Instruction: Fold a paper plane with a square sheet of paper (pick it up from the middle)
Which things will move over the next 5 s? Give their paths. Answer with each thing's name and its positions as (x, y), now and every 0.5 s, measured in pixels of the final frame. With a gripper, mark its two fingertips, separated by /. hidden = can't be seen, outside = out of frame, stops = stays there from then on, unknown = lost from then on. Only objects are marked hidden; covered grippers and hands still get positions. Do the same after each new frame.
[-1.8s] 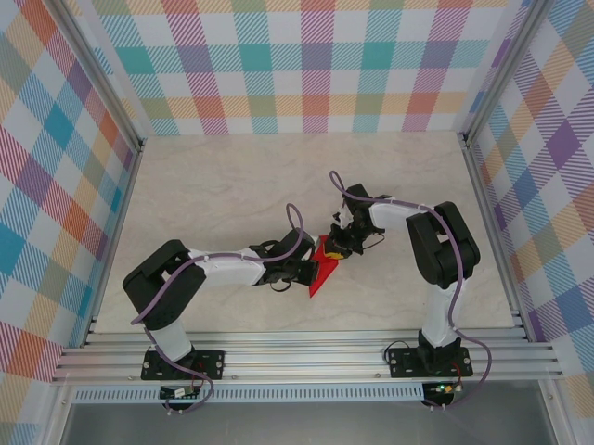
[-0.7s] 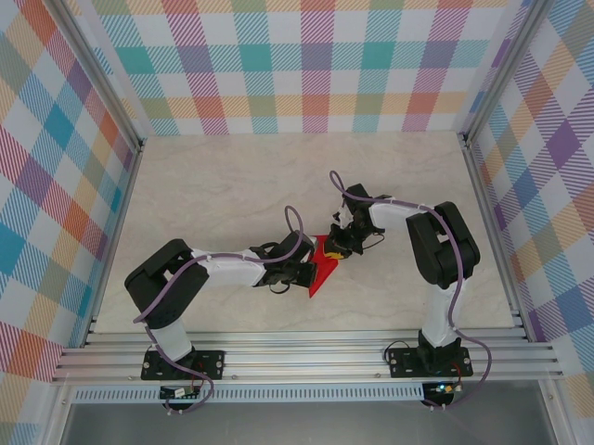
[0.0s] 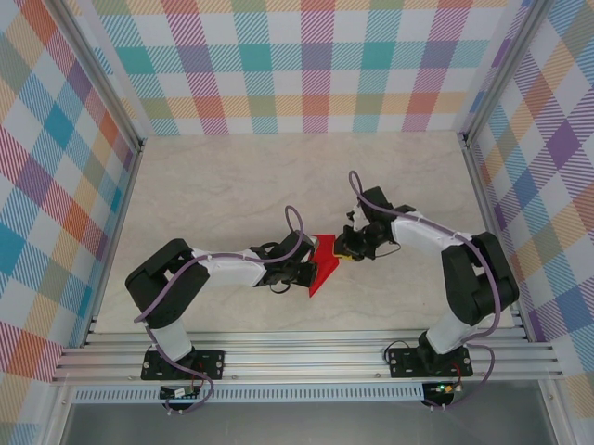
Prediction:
robot's right gripper: (334, 254)/(337, 256) (322, 264)/(324, 265) (319, 265)/(321, 266) (323, 269)/(325, 270) (329, 261)/(332, 262) (333, 263)/(336, 264) (331, 262)/(334, 263) (328, 264)/(330, 265) (320, 272)/(322, 273) stops

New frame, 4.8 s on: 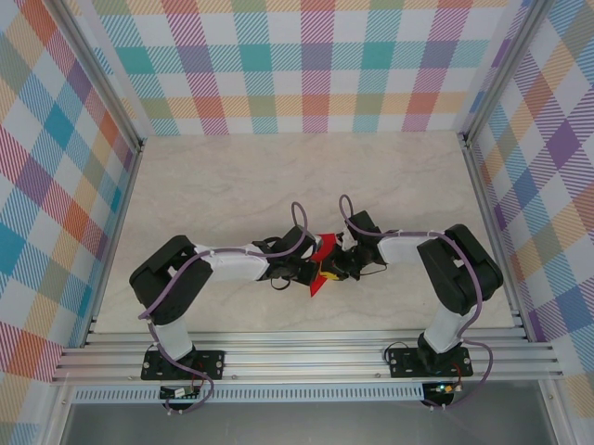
robot's right gripper: (320, 273)/(322, 274) (321, 273)/(323, 274) (316, 277)/(317, 278) (318, 278)/(320, 279) (316, 278)/(318, 279) (315, 282)/(317, 283) (317, 280)/(319, 281) (315, 286)/(317, 287) (314, 289)/(316, 290) (312, 289)/(314, 290) (313, 284)/(315, 284)

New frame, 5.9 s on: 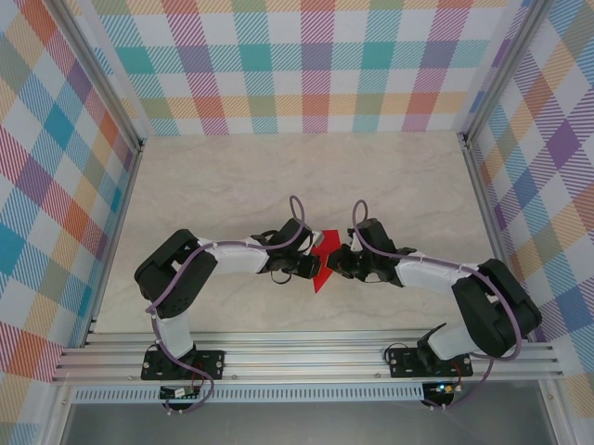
robot's left gripper: (316, 268)/(317, 269) (316, 268)/(317, 269) (316, 268)/(317, 269) (316, 268)/(317, 269) (309, 264)/(319, 267) (312, 253)/(316, 254) (313, 260)/(315, 260) (312, 263)/(313, 264) (313, 262)/(318, 263) (316, 273)/(328, 277) (314, 275)/(325, 278)
robot's right gripper: (326, 265)/(328, 266) (326, 273)/(327, 275) (328, 260)/(330, 261) (333, 251)/(335, 252) (334, 254)/(336, 255) (333, 248)/(339, 251) (336, 250)/(345, 255) (327, 255)/(337, 261) (328, 259)/(331, 261) stops

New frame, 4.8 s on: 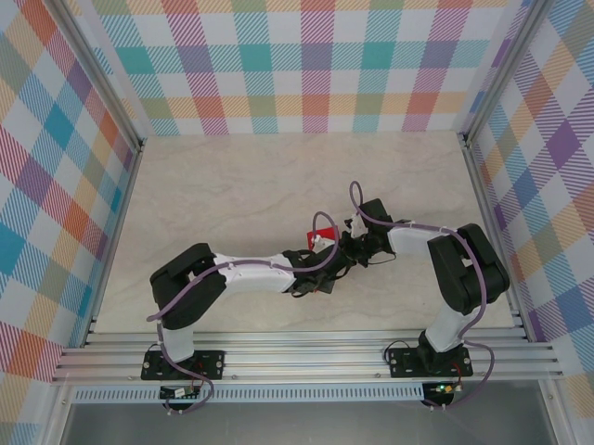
robot's right gripper: (328, 259)/(330, 260) (328, 258)/(329, 259) (328, 258)/(329, 259) (326, 256)/(332, 260) (325, 251)/(339, 259) (328, 246)/(334, 249) (319, 254)/(334, 261) (320, 260)/(327, 262) stops

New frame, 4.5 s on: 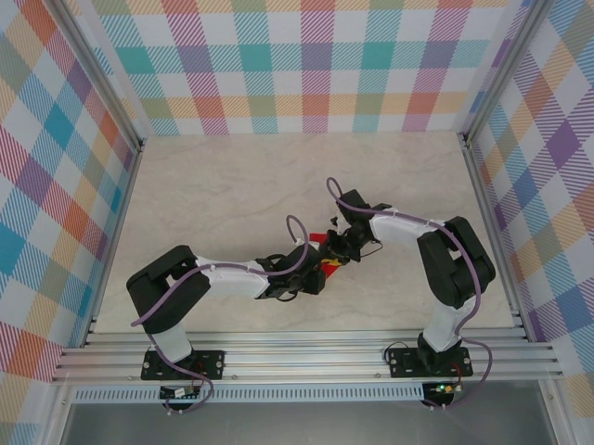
robot's right gripper: (321, 260)/(326, 262) (322, 261)/(325, 262) (322, 260)/(325, 261) (322, 260)/(325, 261) (322, 260)/(325, 261) (324, 261)/(326, 262) (323, 260)/(326, 261) (323, 260)/(326, 261) (322, 248)/(331, 252) (319, 251)/(321, 252) (313, 256)/(315, 258)

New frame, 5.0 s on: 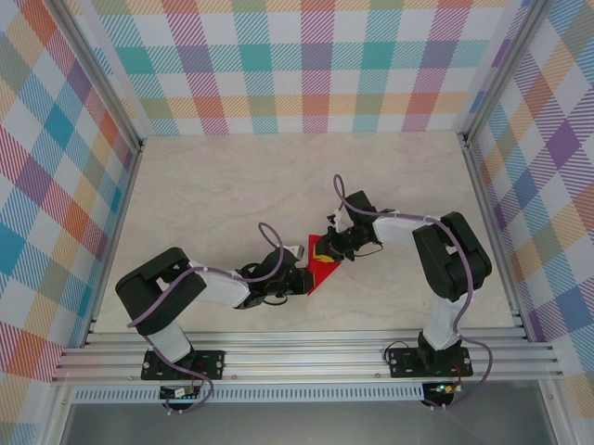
robot's left gripper: (312, 279)/(313, 279) (311, 279)/(314, 279) (310, 281)/(310, 281) (308, 282)/(309, 282) (312, 282)/(312, 282) (312, 282)/(312, 282) (311, 283)/(313, 283) (307, 289)/(308, 289) (303, 288)/(308, 287) (313, 275)/(316, 275) (314, 282)/(315, 281)

